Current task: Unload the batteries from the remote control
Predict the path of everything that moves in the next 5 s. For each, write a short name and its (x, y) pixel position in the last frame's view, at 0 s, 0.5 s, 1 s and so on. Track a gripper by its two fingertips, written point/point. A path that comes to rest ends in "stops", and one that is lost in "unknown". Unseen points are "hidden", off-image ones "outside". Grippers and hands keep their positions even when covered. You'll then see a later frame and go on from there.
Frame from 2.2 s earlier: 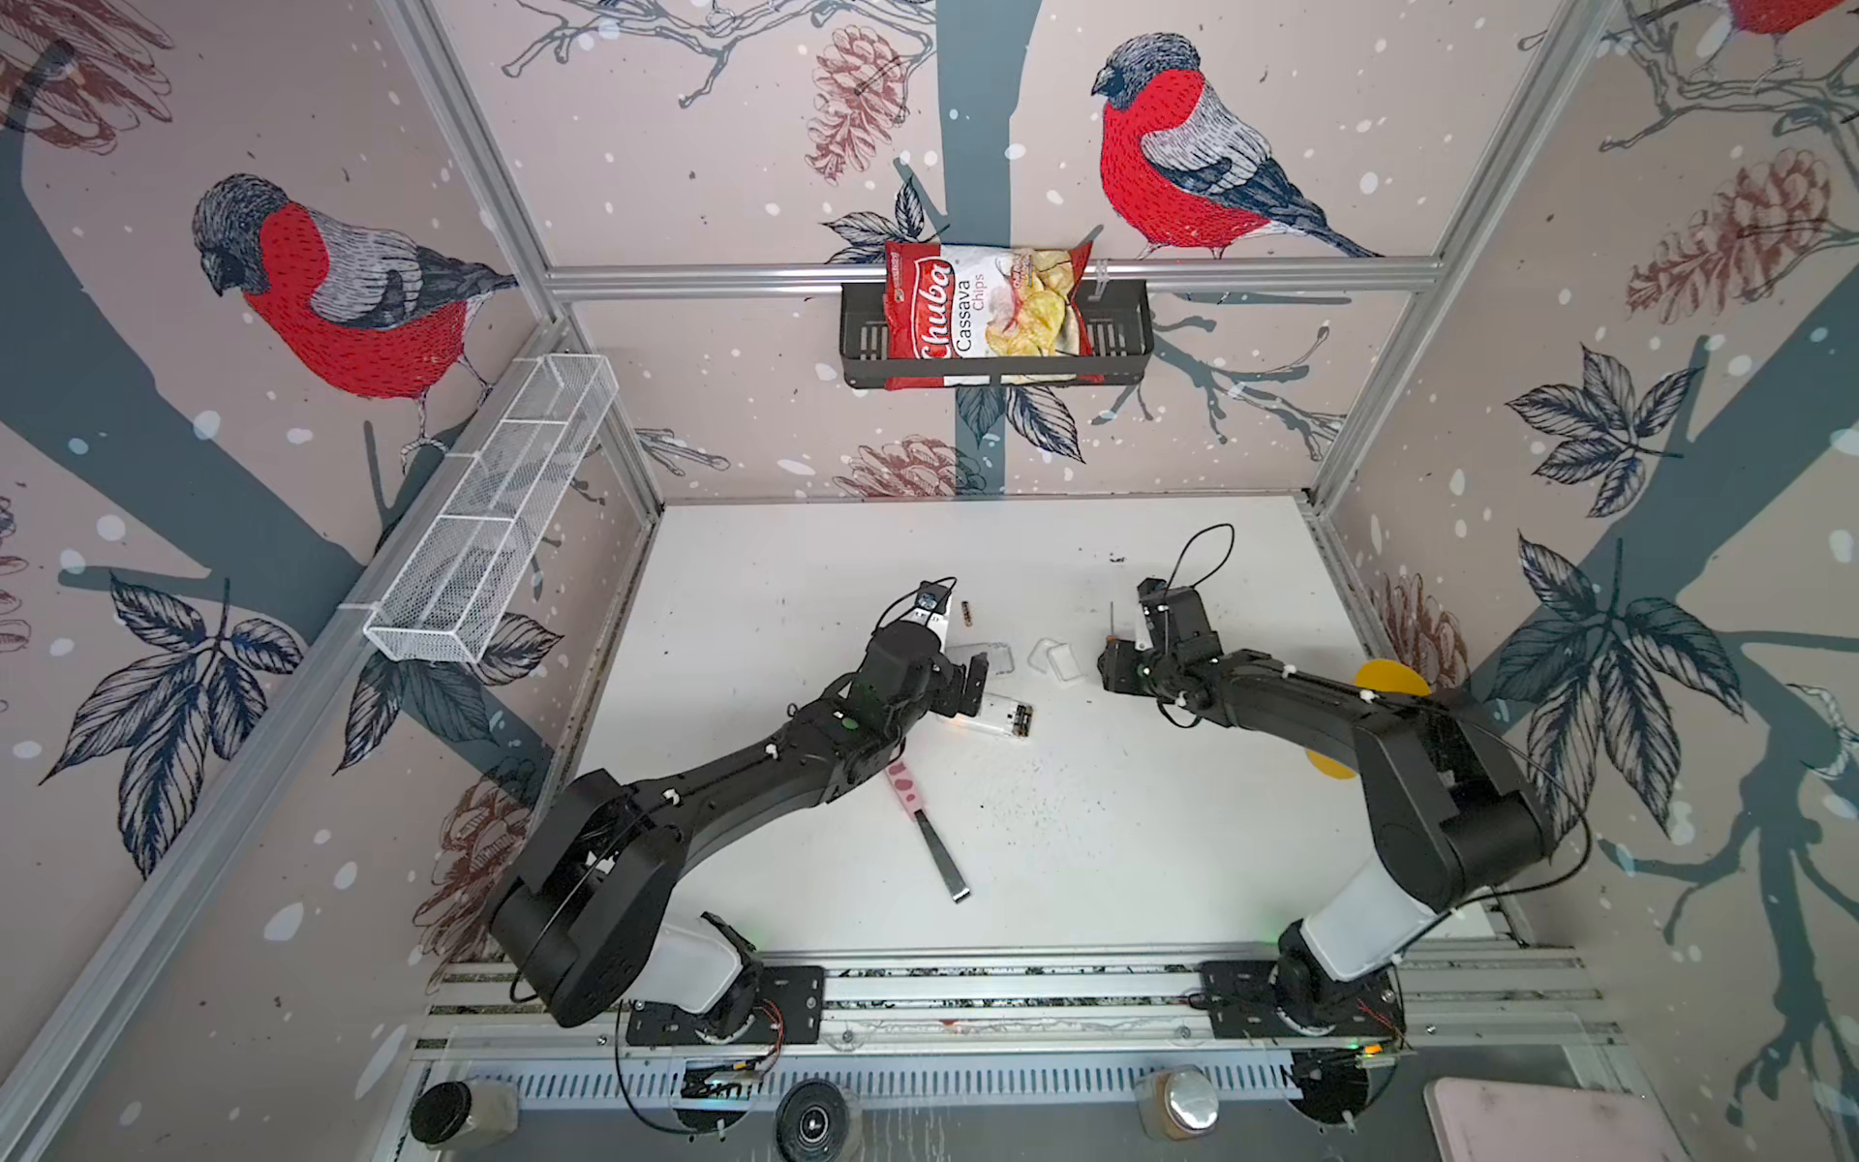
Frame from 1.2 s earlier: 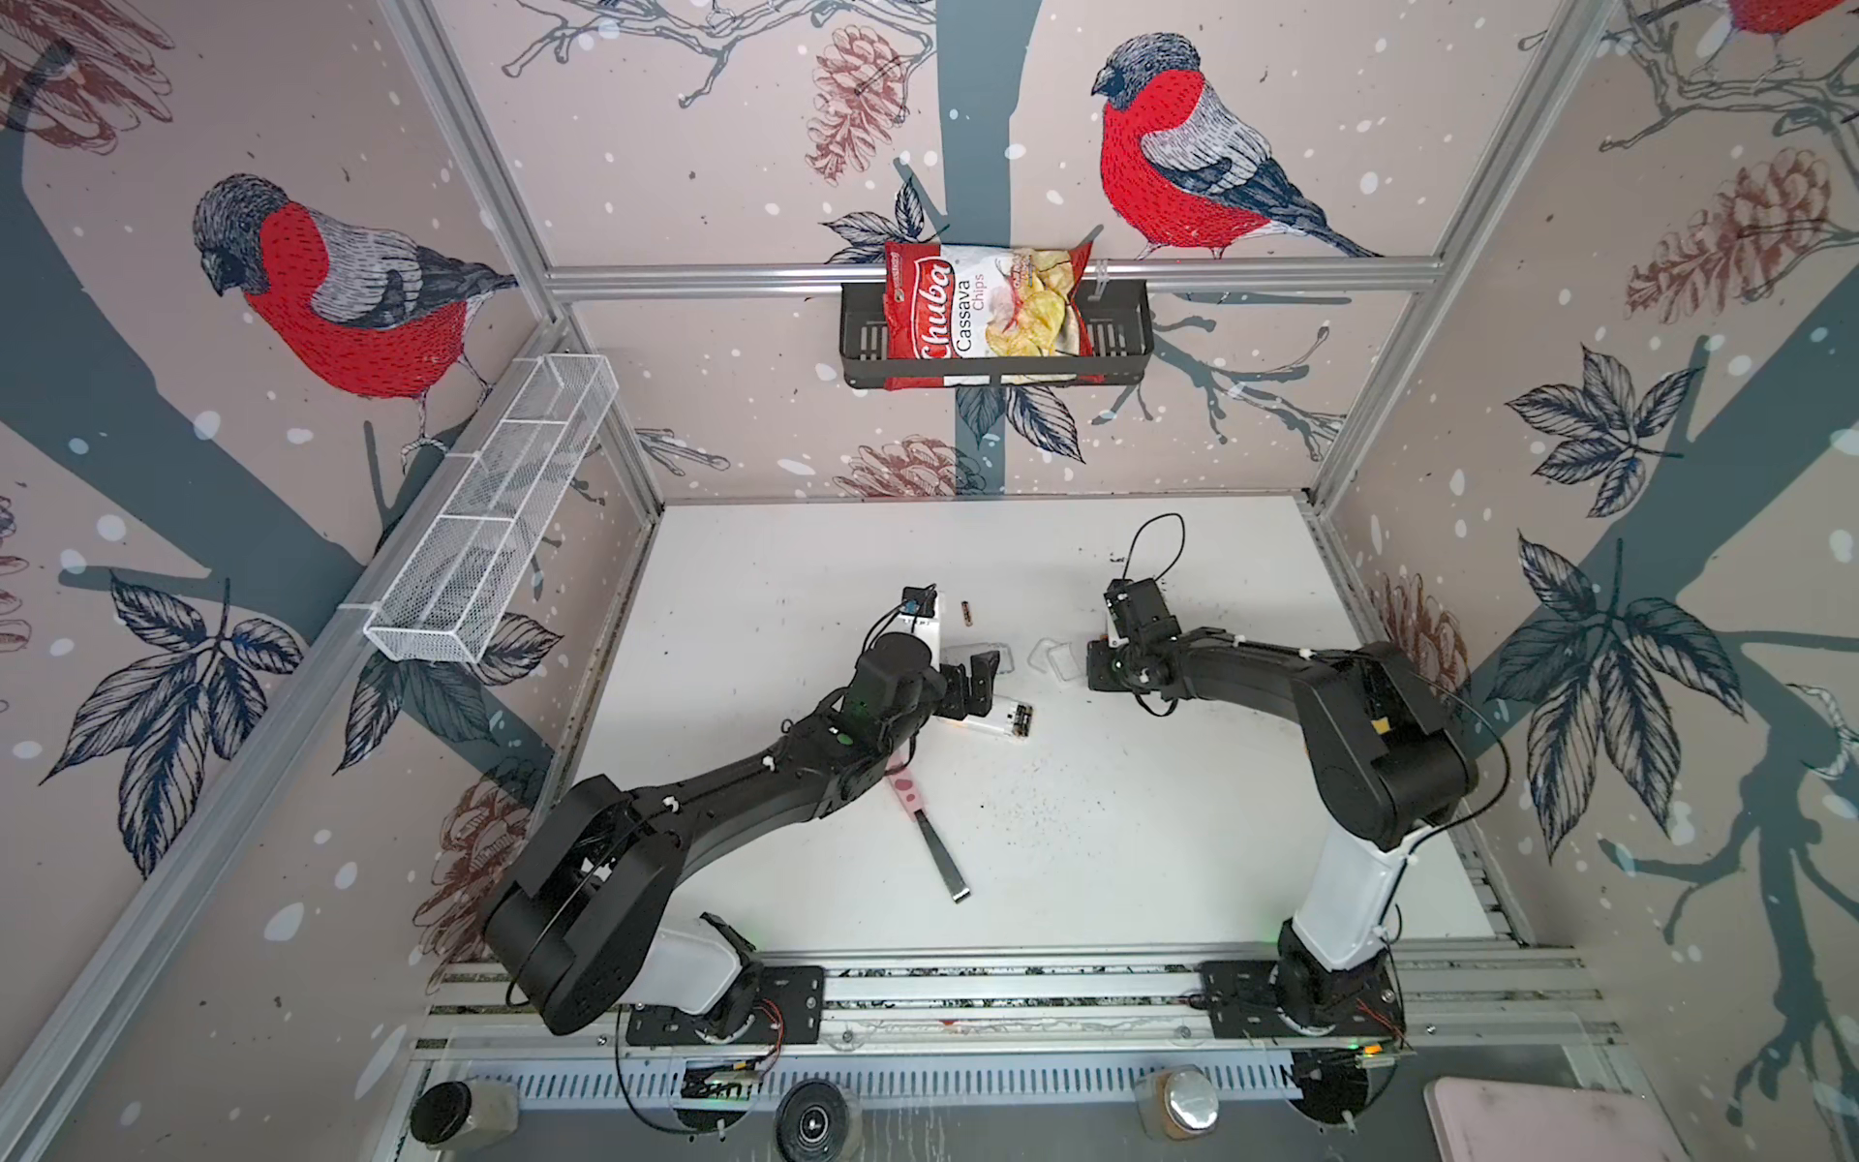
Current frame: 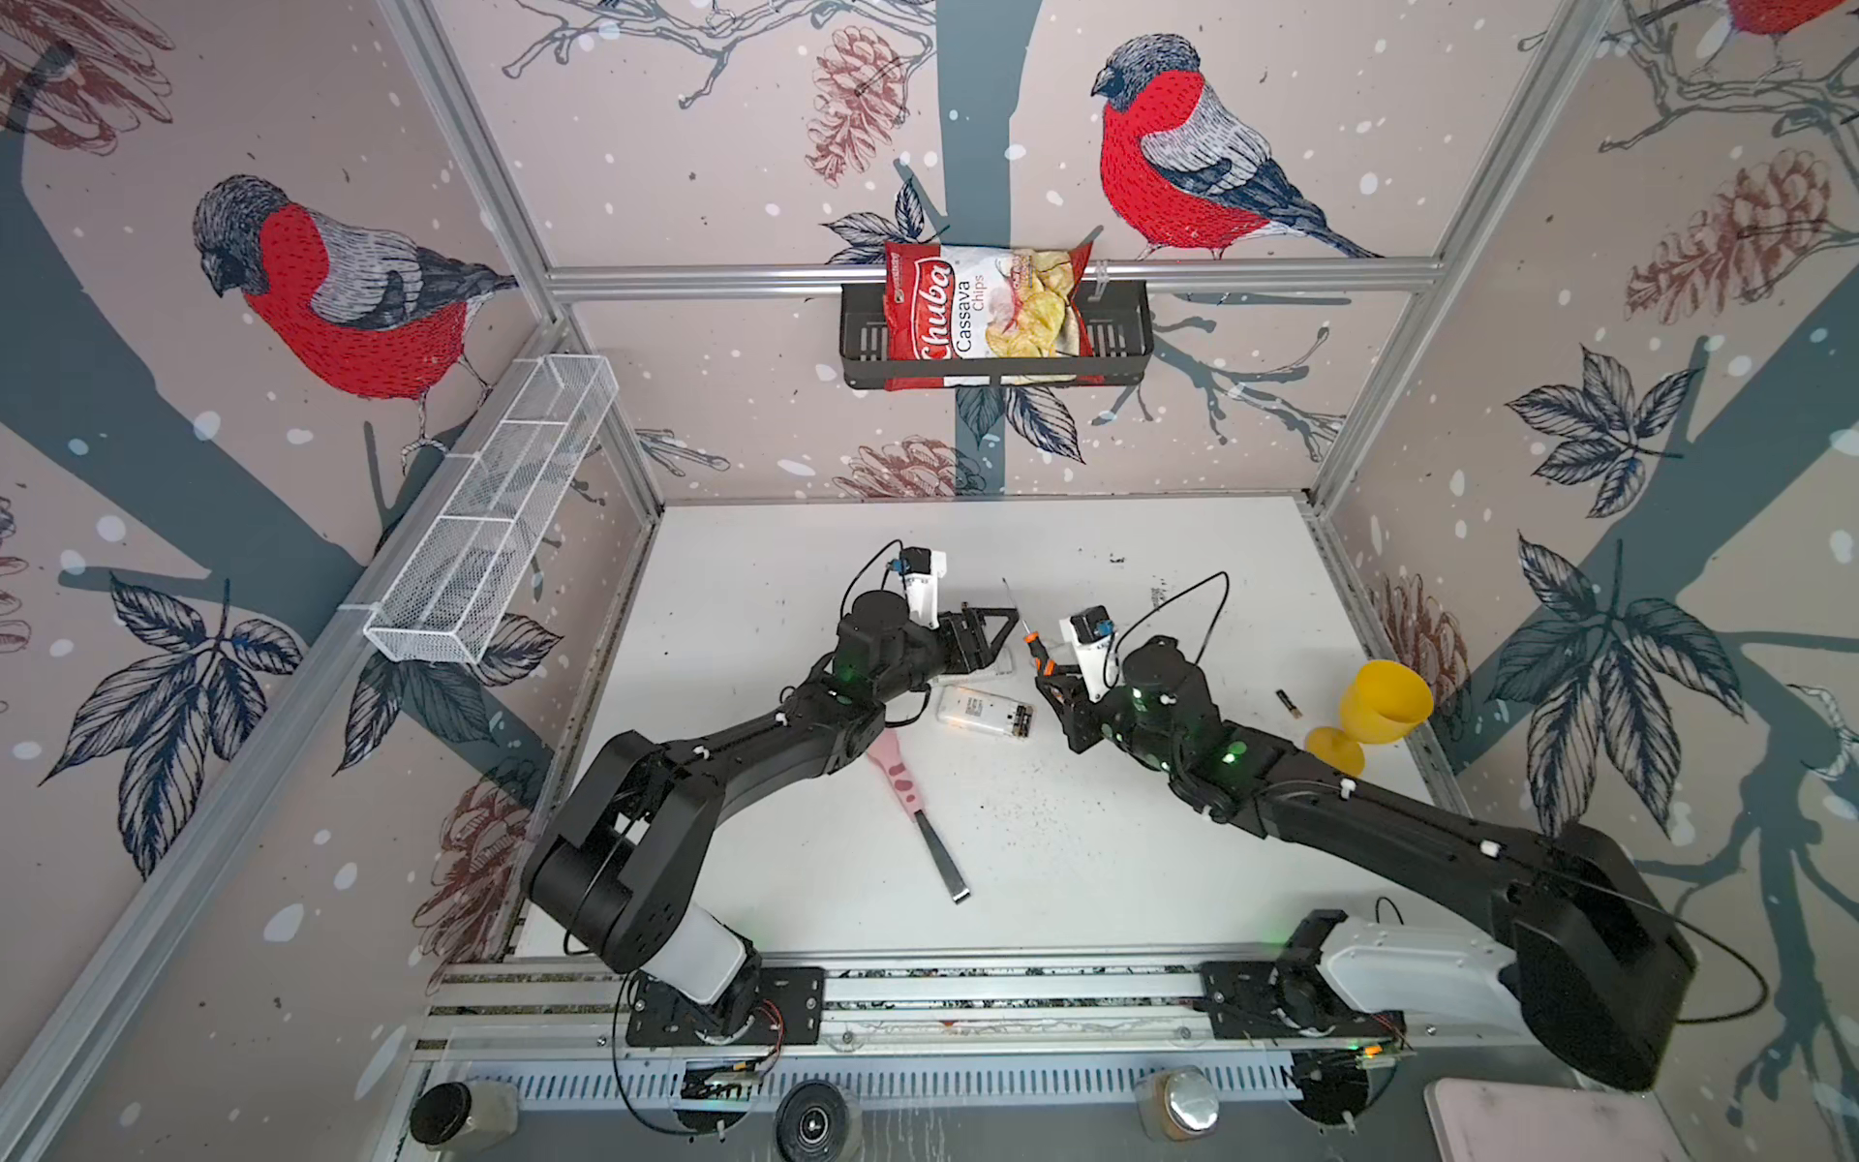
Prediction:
orange and black screwdriver: (1037, 648) (1028, 651) (1025, 654) (1016, 649) (1010, 609) (1005, 577) (1005, 572) (1005, 578) (1005, 581) (1034, 596) (1051, 662)
robot's left gripper: (984, 617)/(1015, 613) (1003, 599)/(1021, 595) (1018, 597)/(1019, 597) (1007, 595)/(1008, 594) (985, 550)/(986, 549) (980, 528)/(980, 527) (988, 529)/(989, 528) (985, 534)/(985, 533) (991, 548)/(994, 540) (940, 589)/(978, 575) (896, 663)/(942, 653)
robot's right gripper: (1039, 679)/(1054, 672) (1031, 681)/(1044, 671) (1027, 683)/(1040, 673) (1036, 666)/(1070, 646) (1040, 633)/(1070, 608) (1005, 593)/(1023, 574) (993, 578)/(1004, 566) (994, 576)/(999, 570) (994, 578)/(999, 574) (1027, 598)/(1034, 597) (1049, 667)/(1059, 668)

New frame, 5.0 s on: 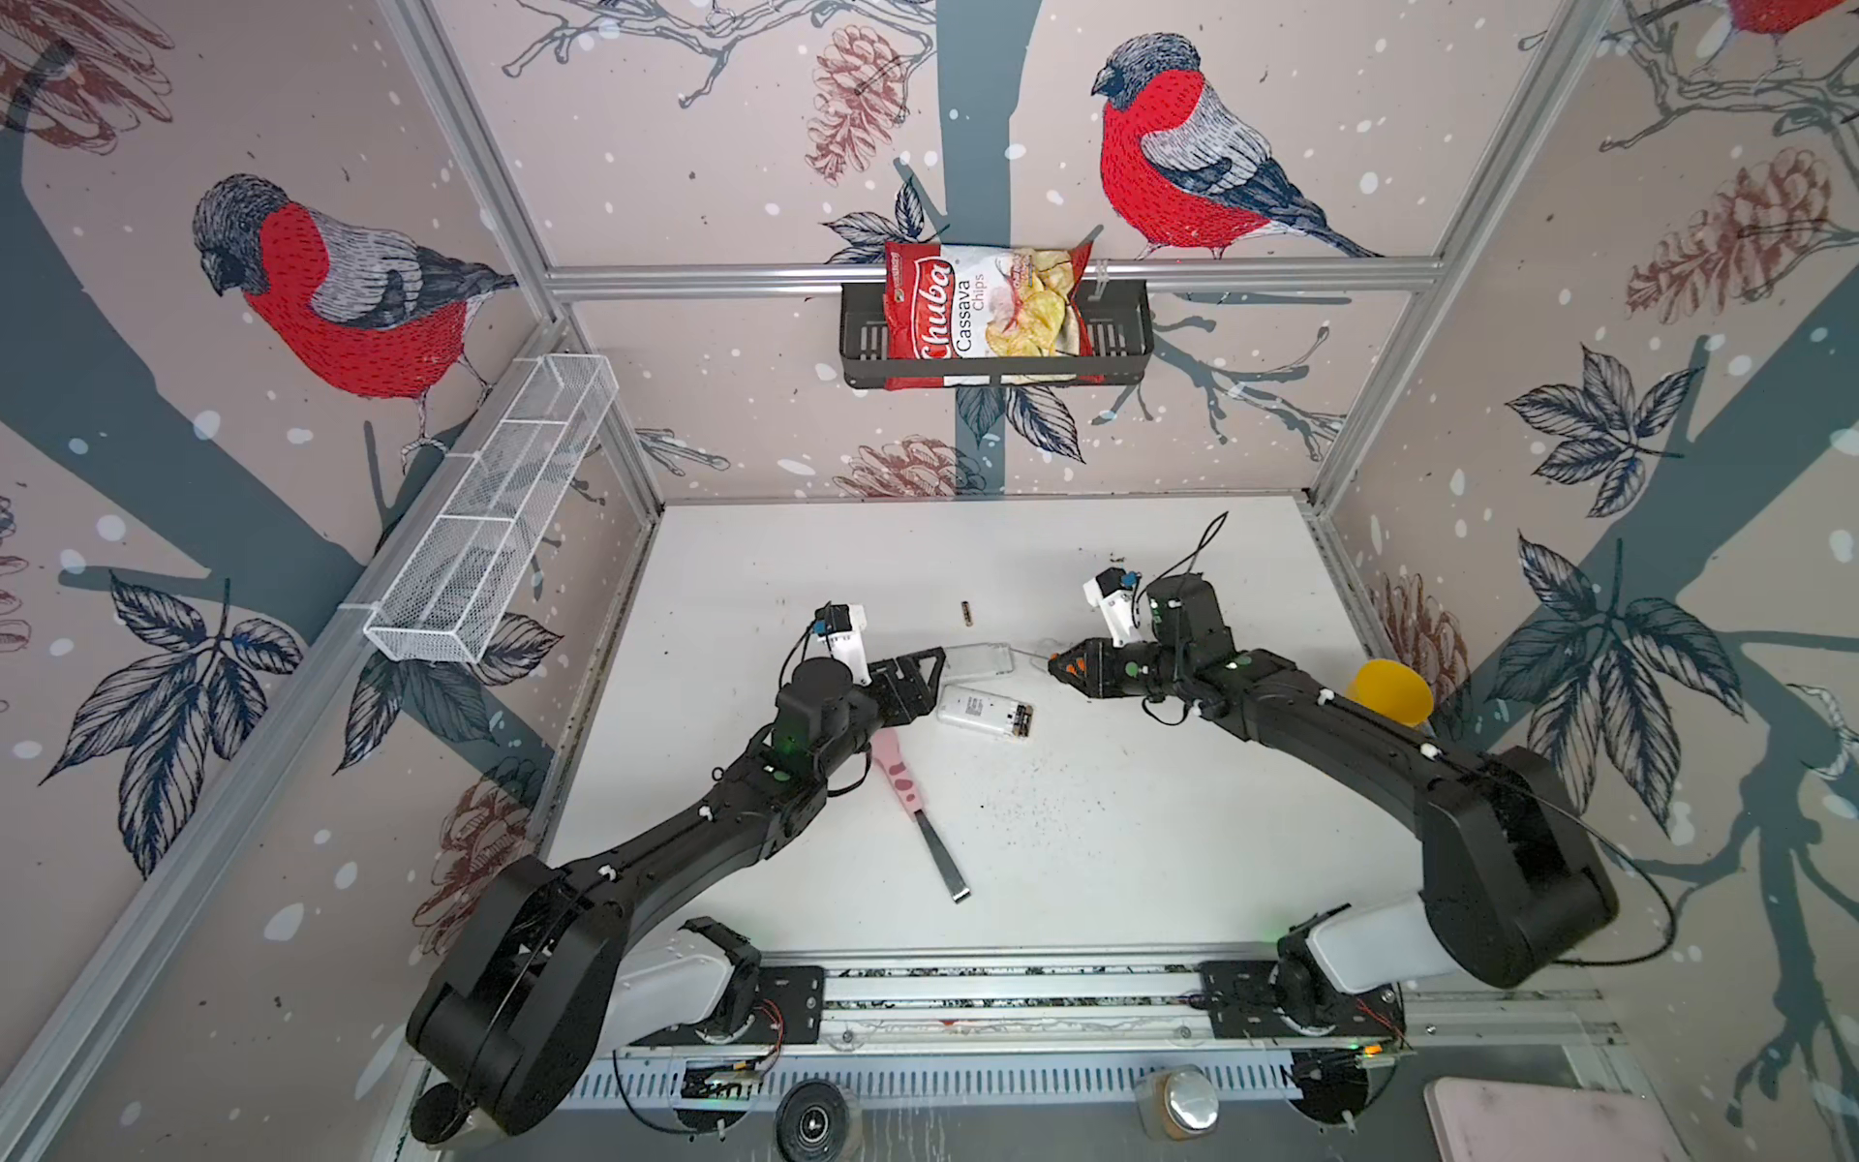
orange and black screwdriver: (1051, 662) (1069, 709) (1069, 716) (1069, 723) (1062, 731) stops
robot's left gripper: (896, 663)/(942, 653) (908, 693)/(947, 689) (914, 700)/(954, 697) (925, 705)/(961, 703) (928, 710)/(960, 708) (935, 705)/(967, 704) stops
robot's right gripper: (1049, 667)/(1059, 668) (1064, 715)/(1074, 713) (1071, 721)/(1083, 715) (1064, 729)/(1076, 722) (1055, 743)/(1067, 736) stops

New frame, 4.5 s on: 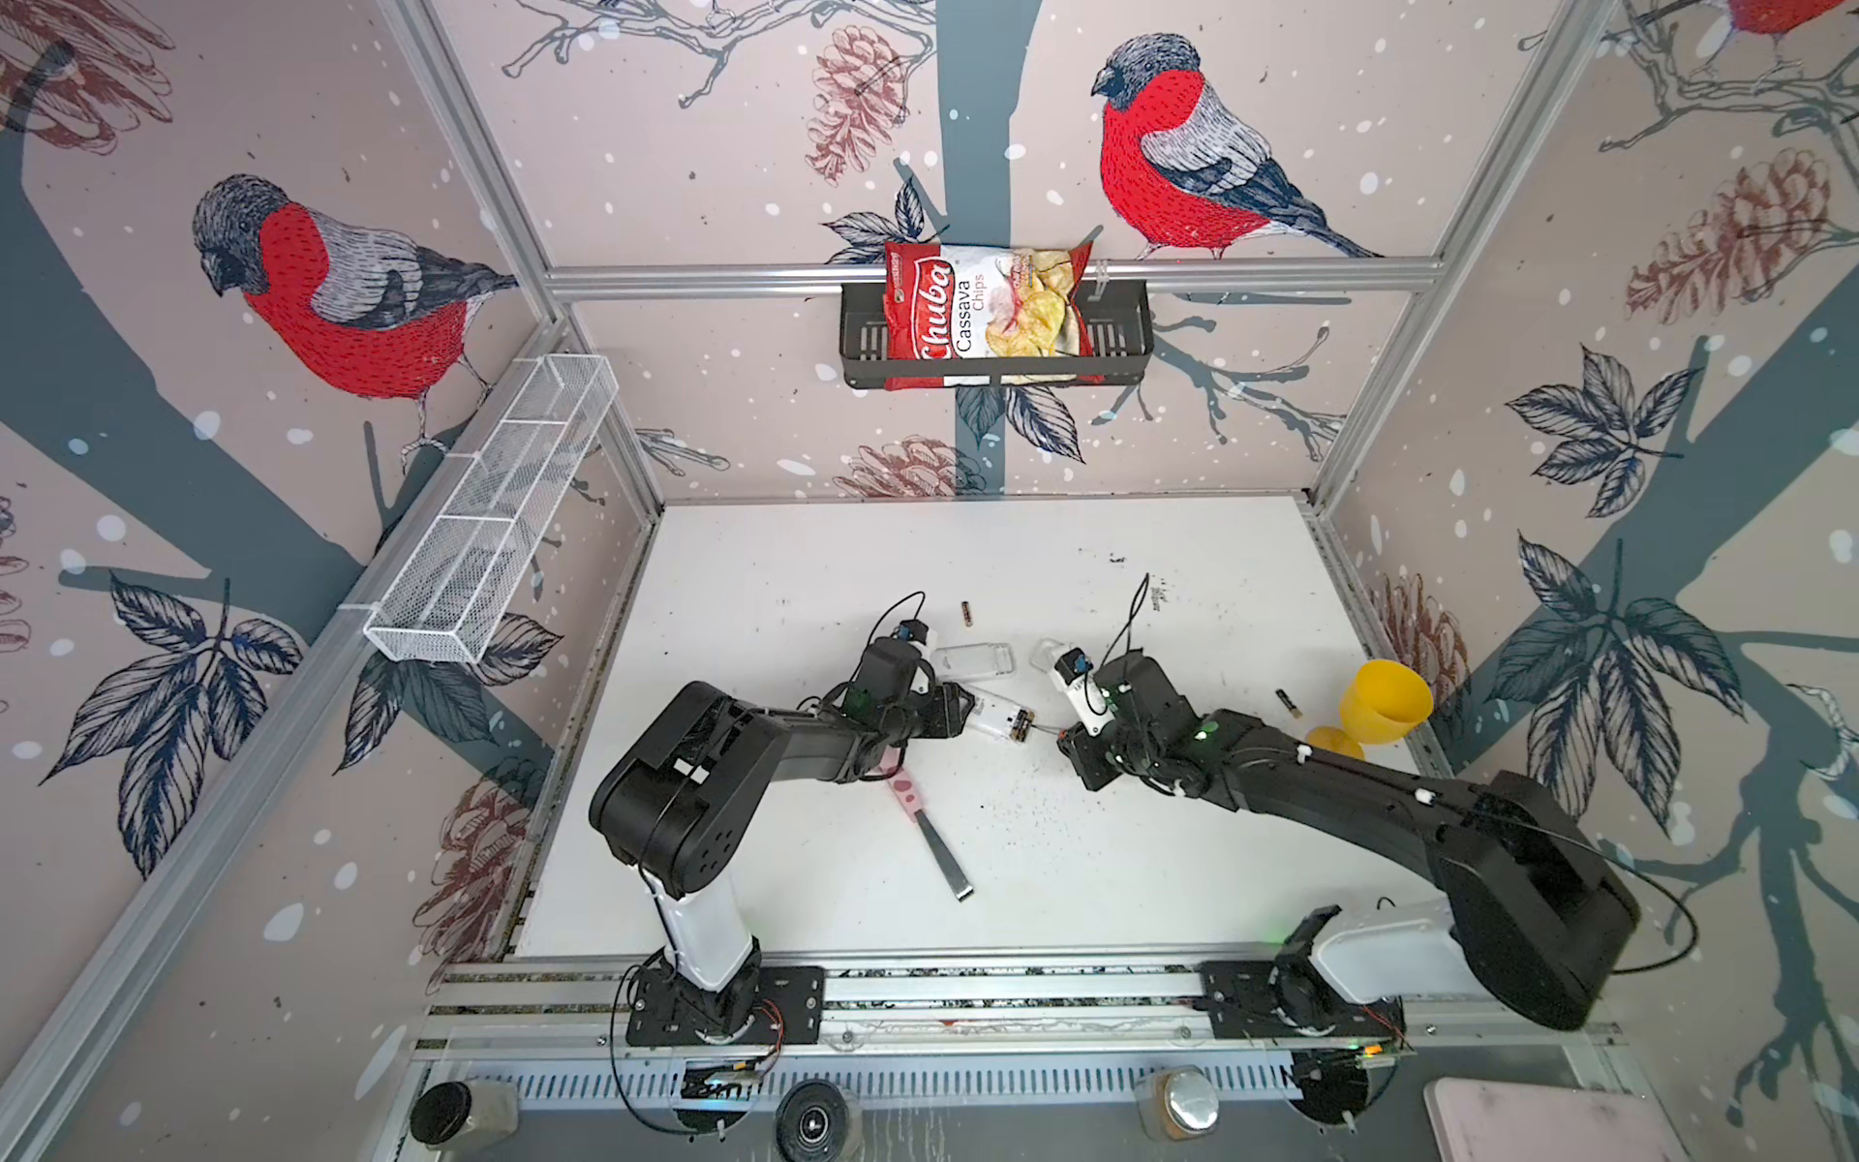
white remote control: (988, 712) (985, 712) (976, 714) (965, 716) (956, 718) stops
robot's left gripper: (943, 702)/(974, 702) (942, 702)/(973, 701) (938, 701)/(969, 700) (924, 704)/(955, 702) (908, 703)/(940, 700) stops

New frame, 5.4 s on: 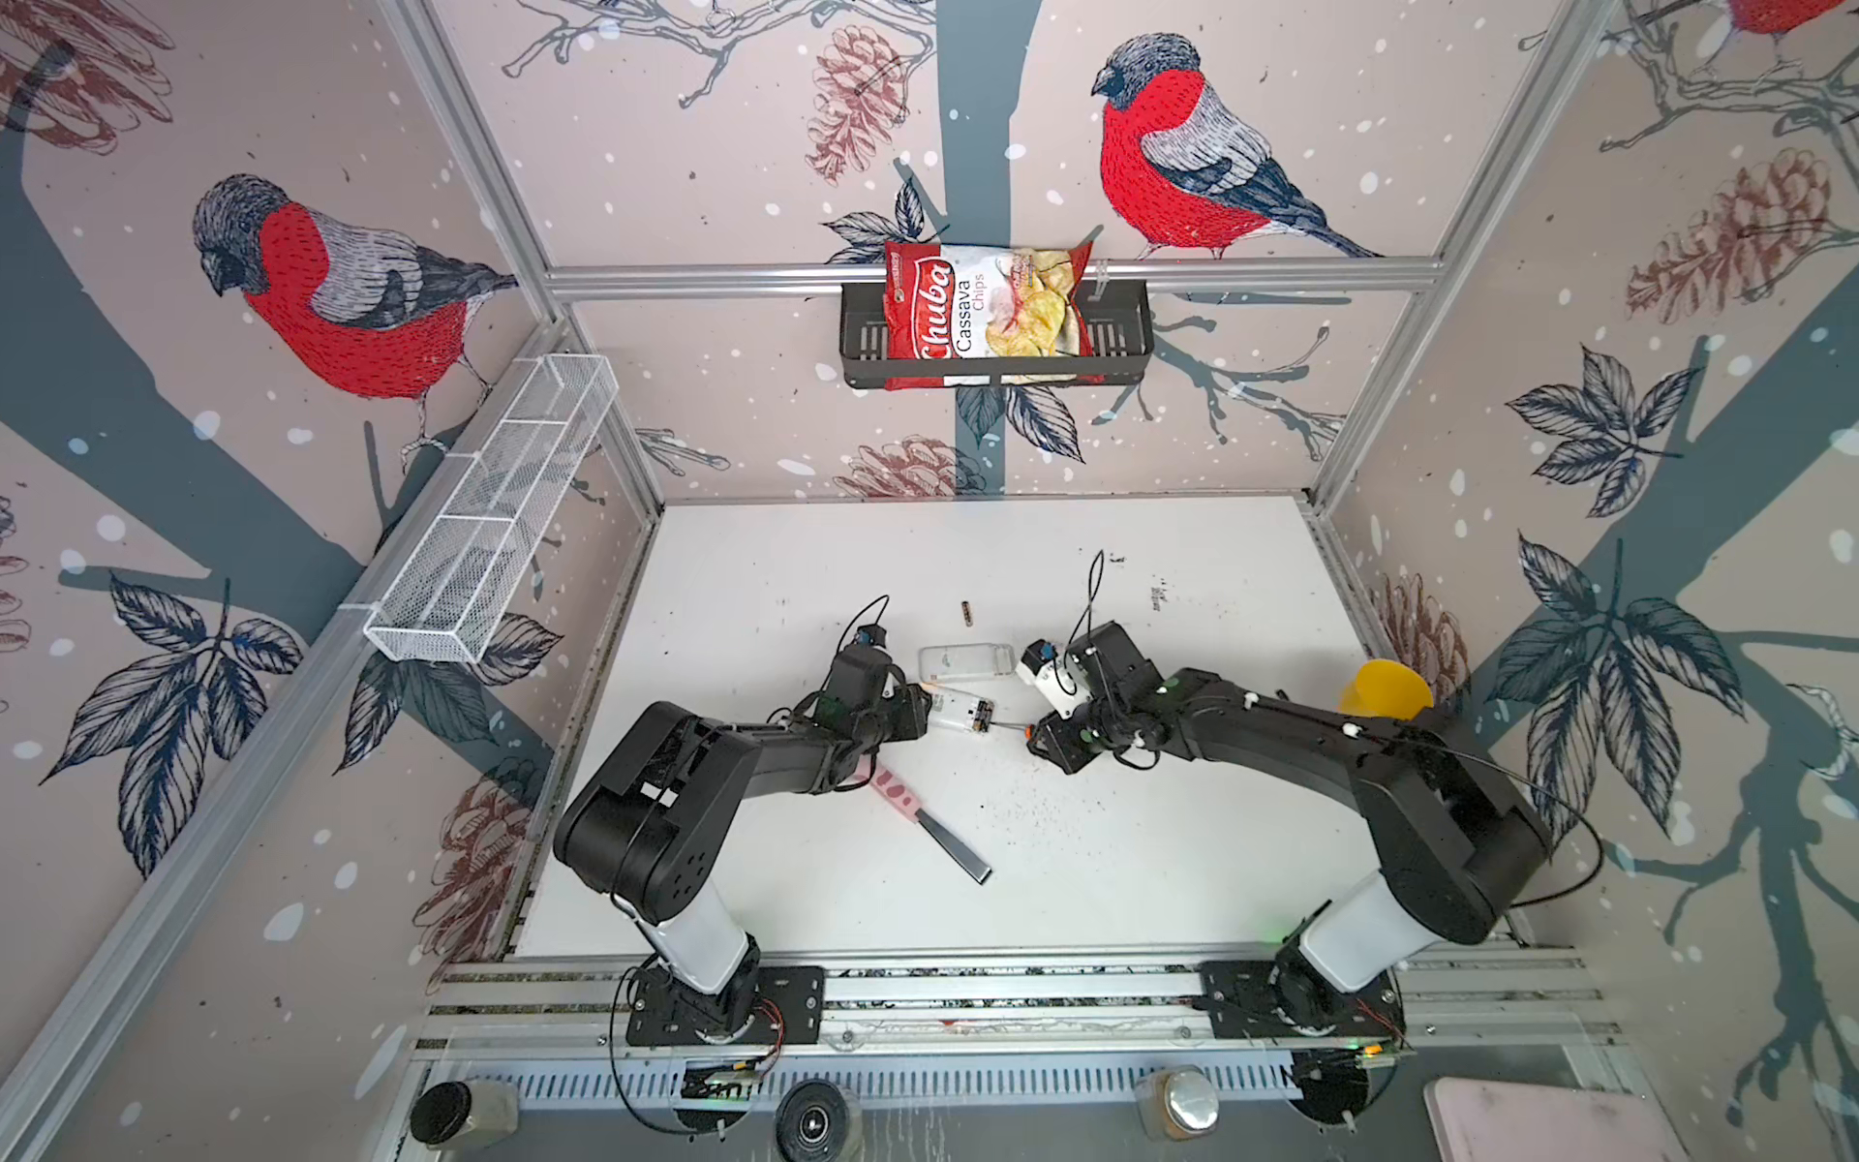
orange and black screwdriver: (1028, 729) (1041, 738) (1033, 716) (1013, 679) (987, 658) (973, 648) (970, 641) (968, 639) (963, 636) stops
robot's left gripper: (903, 704)/(933, 701) (910, 708)/(938, 704) (897, 707)/(943, 702) (882, 652)/(923, 646) (933, 629)/(969, 621) (955, 630)/(974, 623) (964, 627)/(966, 626) (953, 632)/(954, 632) (946, 628)/(946, 627) (956, 614)/(957, 613) (955, 612)/(956, 611)
robot's right gripper: (1029, 749)/(1040, 742) (1047, 762)/(1055, 757) (1047, 739)/(1055, 734) (1024, 708)/(1031, 700) (980, 675)/(986, 666) (967, 663)/(973, 653) (966, 662)/(972, 653) (966, 666)/(979, 646) (974, 663)/(983, 641) (963, 639)/(971, 621) (962, 629)/(970, 613)

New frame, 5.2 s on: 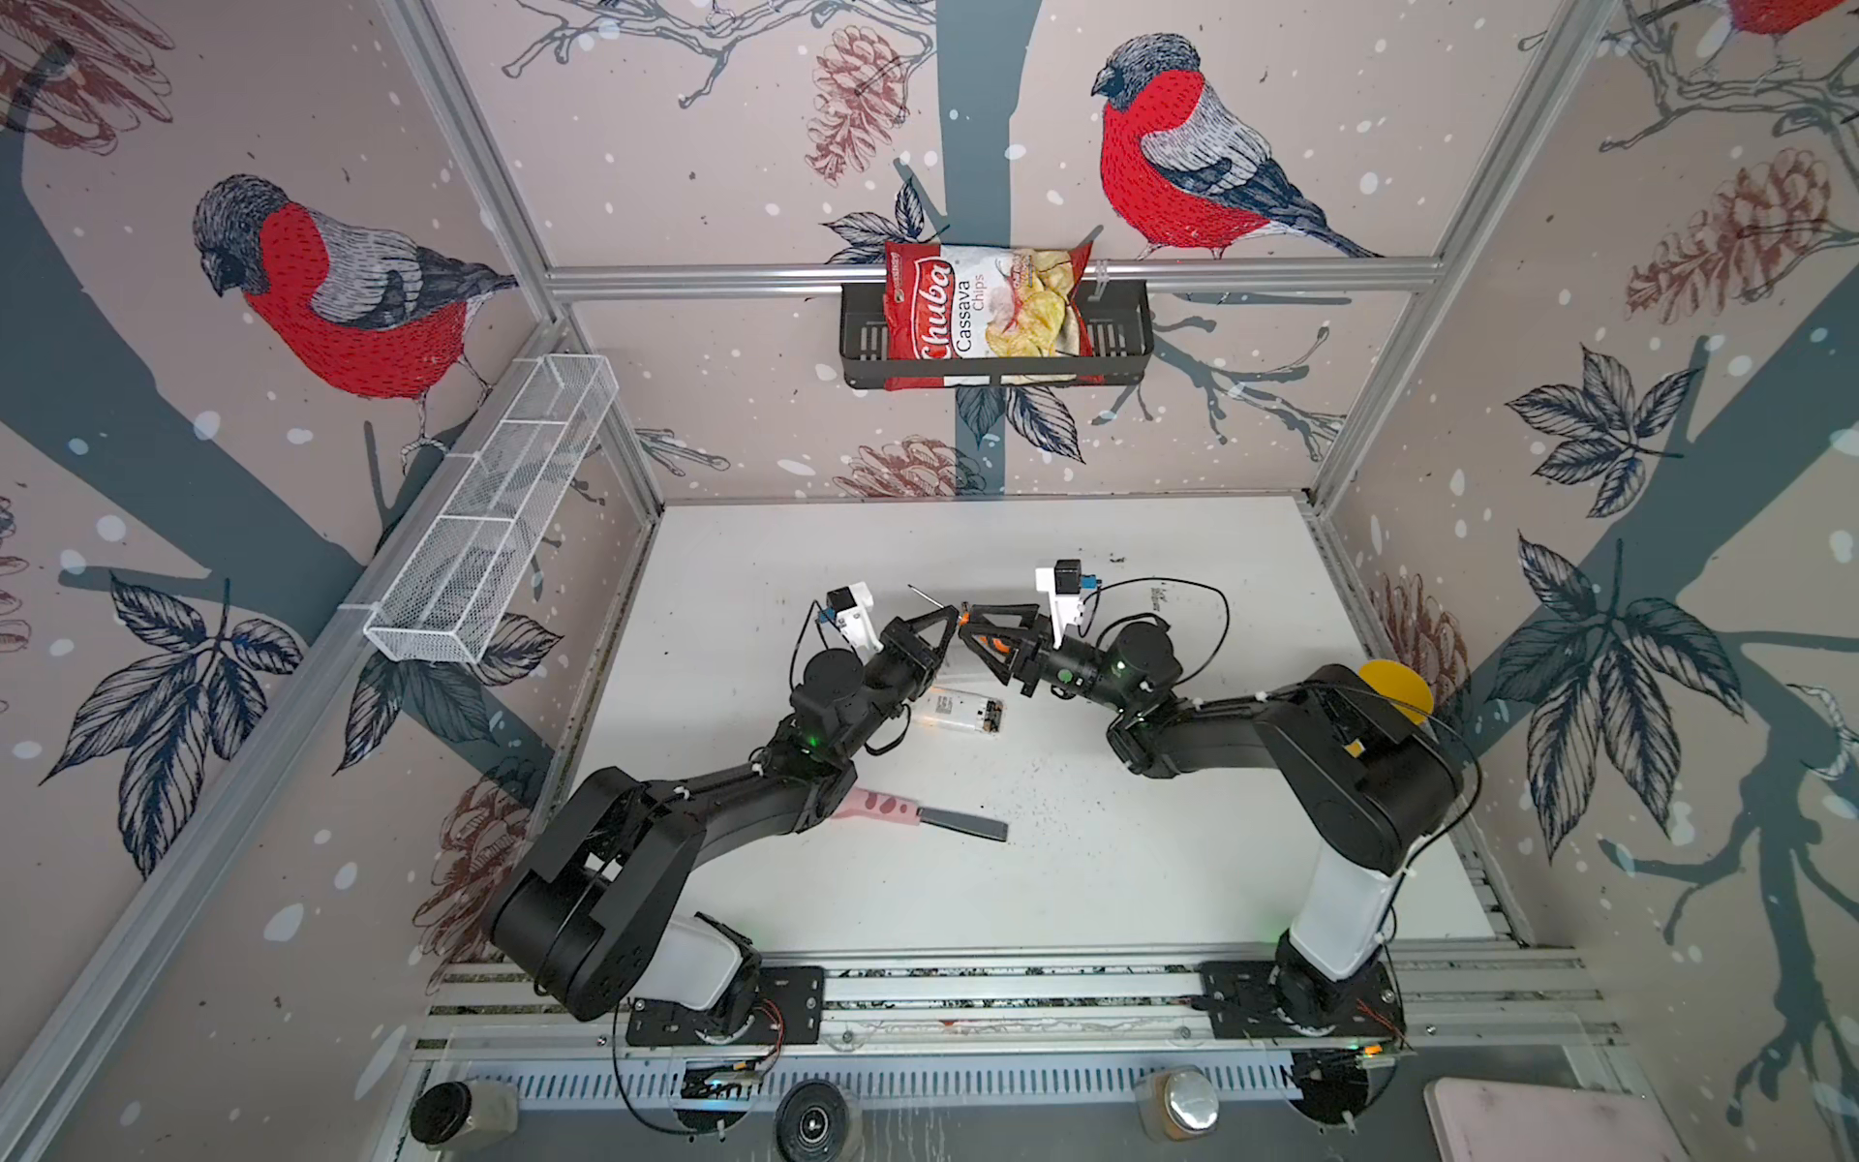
orange and black screwdriver: (967, 622) (967, 619) (985, 619) (1034, 651) (1060, 715) (1057, 717) (1053, 719) (1046, 723) stops
robot's left gripper: (955, 612)/(955, 610) (956, 612)/(957, 610) (956, 627)/(962, 616) (881, 663)/(924, 638) (885, 676)/(929, 663) (891, 696)/(935, 688) stops
robot's right gripper: (961, 630)/(971, 612) (962, 625)/(969, 615) (977, 619)/(982, 613) (1034, 655)/(1041, 652) (1051, 720)/(1060, 718) (1050, 722)/(1059, 720) (1044, 724)/(1052, 721) (1038, 730)/(1046, 727) (1045, 716)/(1054, 713) (1039, 728)/(1048, 724) (1029, 738)/(1038, 733)

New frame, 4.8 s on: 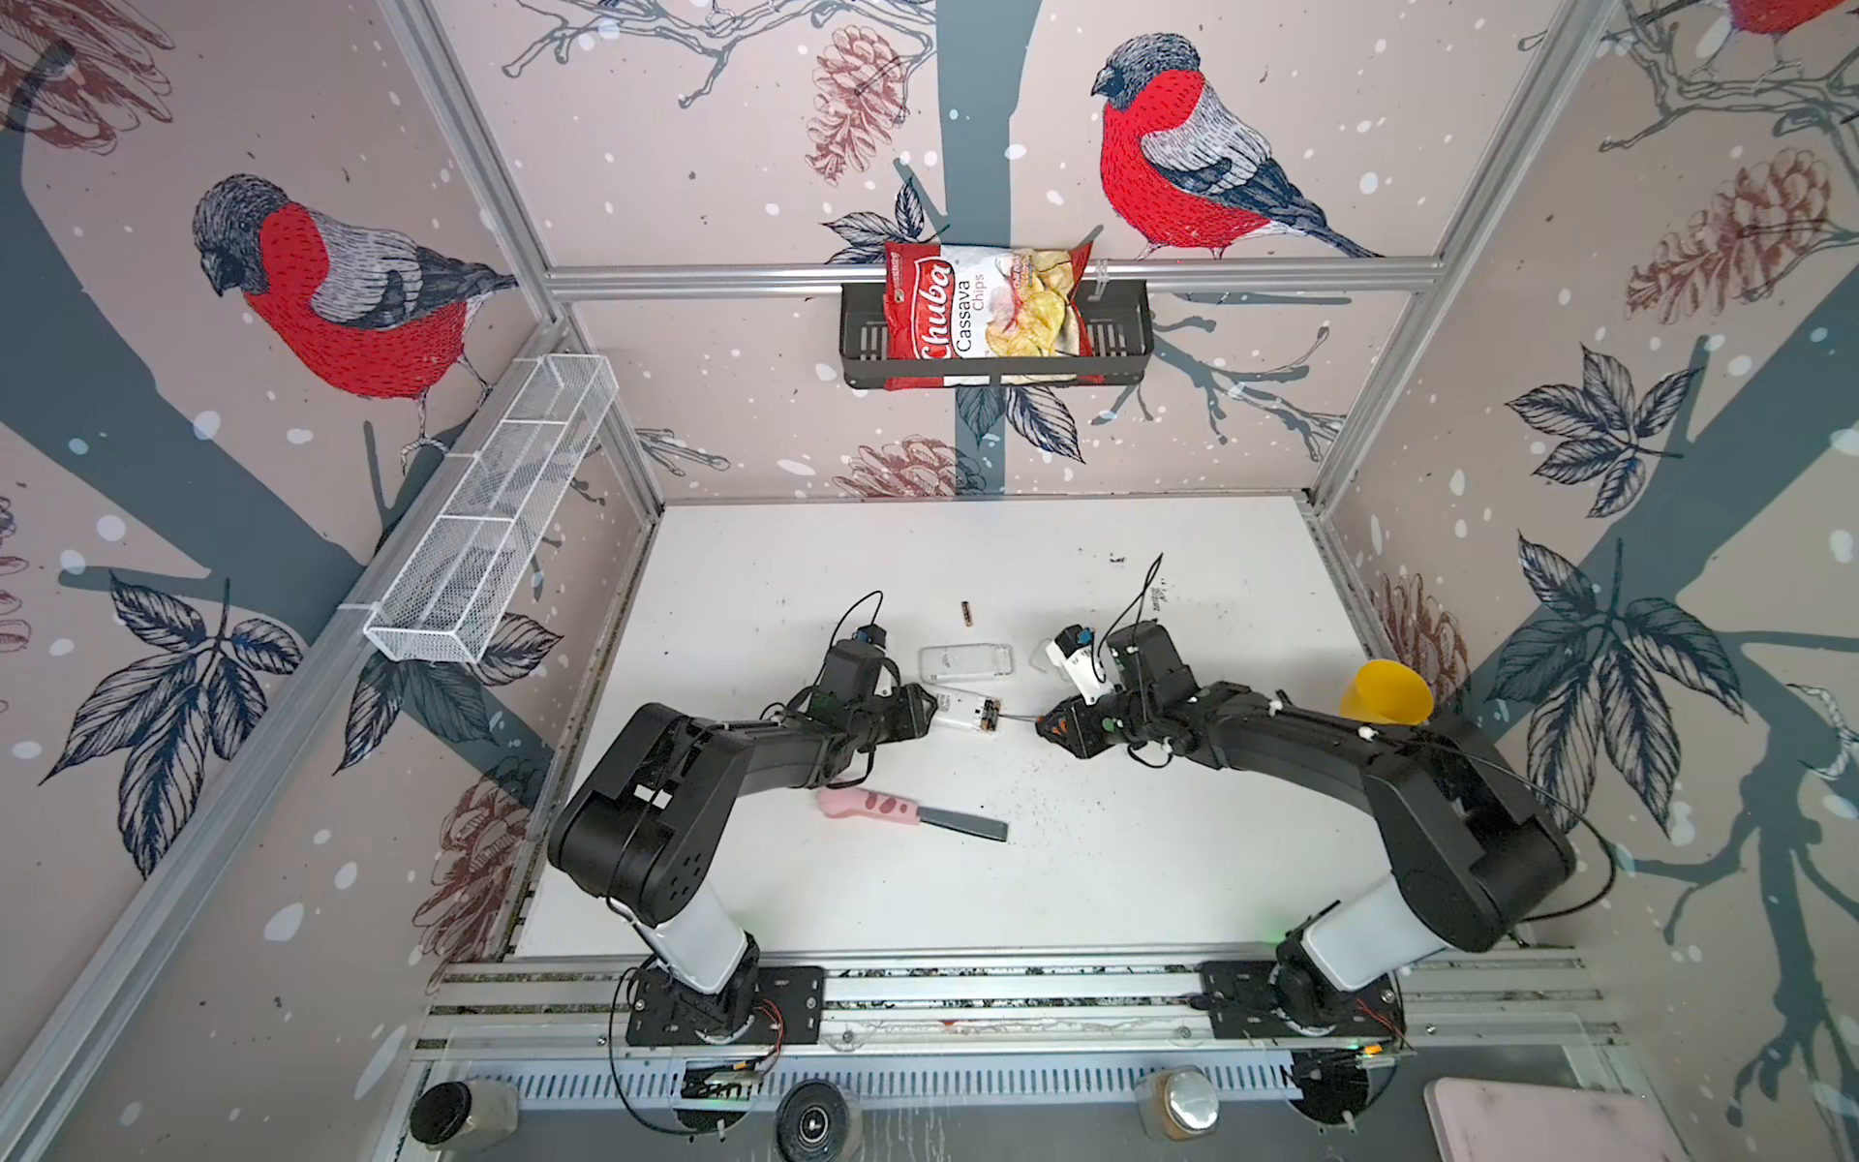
robot's left gripper: (907, 708)/(936, 703) (897, 700)/(927, 695) (898, 698)/(926, 693) (898, 695)/(924, 691) (899, 697)/(925, 693) (871, 702)/(919, 691) (834, 688)/(891, 675) (876, 683)/(924, 675) (884, 698)/(926, 693) stops

